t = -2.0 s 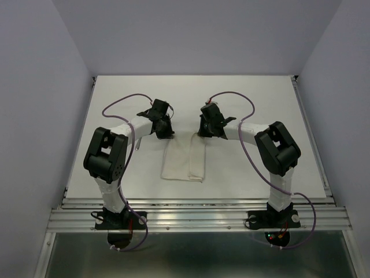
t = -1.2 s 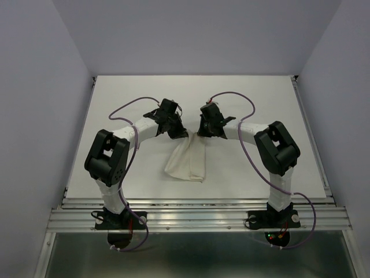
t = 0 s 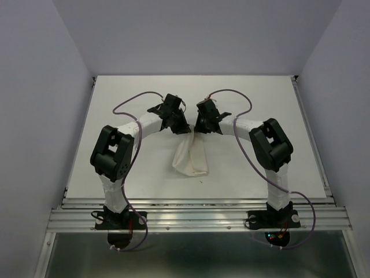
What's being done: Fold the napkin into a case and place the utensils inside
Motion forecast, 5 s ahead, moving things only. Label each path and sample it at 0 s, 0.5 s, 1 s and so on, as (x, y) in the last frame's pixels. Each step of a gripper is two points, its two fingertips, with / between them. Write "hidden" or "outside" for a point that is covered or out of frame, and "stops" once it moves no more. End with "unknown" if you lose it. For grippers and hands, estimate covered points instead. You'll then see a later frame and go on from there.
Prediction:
robot's left gripper: (189, 132)/(191, 131) (166, 140)/(178, 135) (162, 152)/(170, 148) (168, 148)/(168, 148) (176, 140)/(176, 140) (187, 140)/(187, 140) (177, 147)/(186, 144) (167, 155)/(174, 152) (181, 162)/(186, 161) (178, 154)/(183, 154) (180, 126)/(193, 125)
robot's right gripper: (195, 130)/(196, 130) (196, 130)/(197, 131) (196, 130)/(197, 131) (196, 131)/(197, 131) (196, 131)/(197, 131) (196, 131)/(197, 131) (196, 131)/(197, 131) (196, 131)/(197, 131) (206, 136)/(206, 136) (219, 149)/(219, 149) (218, 146)/(218, 146)

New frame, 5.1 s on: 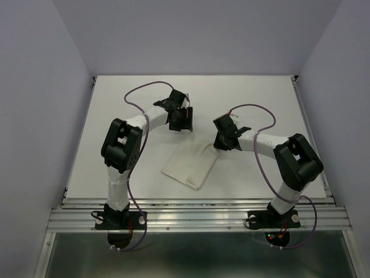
white cloth napkin: (191, 160) (191, 160) (191, 160) (190, 158) (189, 153) (188, 149) (187, 147) (187, 148) (186, 150) (185, 144) (184, 138)
robot's left gripper: (182, 130)/(192, 130) (183, 139)/(190, 139) (188, 141)/(188, 141) (191, 136)/(191, 136) (192, 128)/(192, 128) (197, 126)/(197, 126) (198, 128)/(198, 128) (200, 132)/(200, 132) (197, 139)/(197, 139) (196, 137)/(196, 137) (199, 132)/(199, 132)
robot's right gripper: (217, 145)/(218, 146) (216, 144)/(217, 144) (216, 144)/(217, 144) (215, 142)/(216, 142) (209, 133)/(210, 133) (207, 131)/(208, 131) (206, 129)/(206, 130) (205, 129)/(205, 129) (205, 131)/(206, 132) (210, 135)/(212, 135) (212, 134)/(215, 134)

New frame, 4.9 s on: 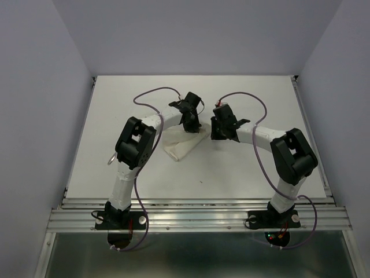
robot's left gripper: (197, 132)/(197, 132) (201, 132)/(201, 132) (202, 132)/(202, 132) (202, 132)/(202, 132) (202, 132)/(202, 132) (202, 133)/(202, 133) (201, 132)/(206, 132) (202, 130)/(206, 129) (204, 124)/(208, 124) (206, 125)/(206, 125) (205, 128)/(205, 128)
robot's right gripper: (212, 136)/(215, 136) (210, 131)/(214, 131) (208, 135)/(212, 135) (209, 130)/(211, 130) stops

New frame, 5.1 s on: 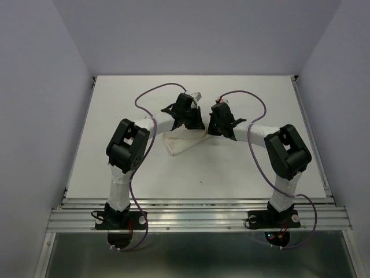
robot's left gripper: (204, 128)/(204, 128) (202, 128)/(207, 128) (204, 125)/(208, 125) (199, 124)/(203, 125) (195, 119)/(200, 121) (197, 123)/(204, 127) (203, 126)/(208, 130) (204, 125)/(209, 129) (205, 128)/(205, 128) (202, 127)/(202, 127) (199, 125)/(199, 125)

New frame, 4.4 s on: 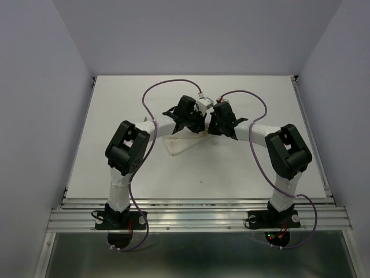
robot's left gripper: (204, 129)/(204, 129) (199, 125)/(199, 125) (199, 122)/(199, 122) (199, 125)/(199, 125) (193, 124)/(193, 124) (194, 124)/(194, 124) (201, 137)/(201, 137) (200, 125)/(200, 125) (198, 127)/(198, 127) (179, 106)/(183, 107) (189, 122)/(189, 122)
robot's right gripper: (209, 130)/(209, 130) (207, 127)/(207, 127) (207, 126)/(207, 126) (207, 125)/(209, 126) (204, 126)/(206, 126) (204, 128)/(207, 128) (221, 138)/(222, 138) (210, 145)/(213, 146) (203, 137)/(205, 137) (211, 132)/(212, 132) (211, 136)/(214, 136)

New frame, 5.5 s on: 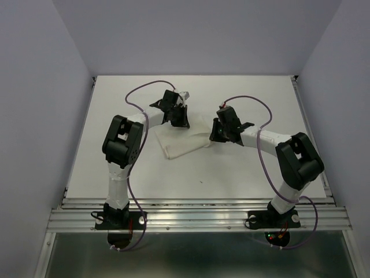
robot's left gripper: (189, 127)/(189, 127) (191, 129)/(191, 129) (194, 130)/(194, 130) (195, 130)/(195, 130) (196, 130)/(196, 130) (193, 130)/(193, 130) (205, 128)/(205, 128) (204, 138)/(204, 138) stops
robot's right gripper: (211, 138)/(213, 138) (210, 135)/(210, 135) (209, 132)/(209, 132) (208, 131)/(208, 131) (208, 130)/(208, 130) (208, 129)/(208, 129) (208, 129)/(208, 129) (209, 129)/(209, 129) (210, 129)/(211, 129) stops

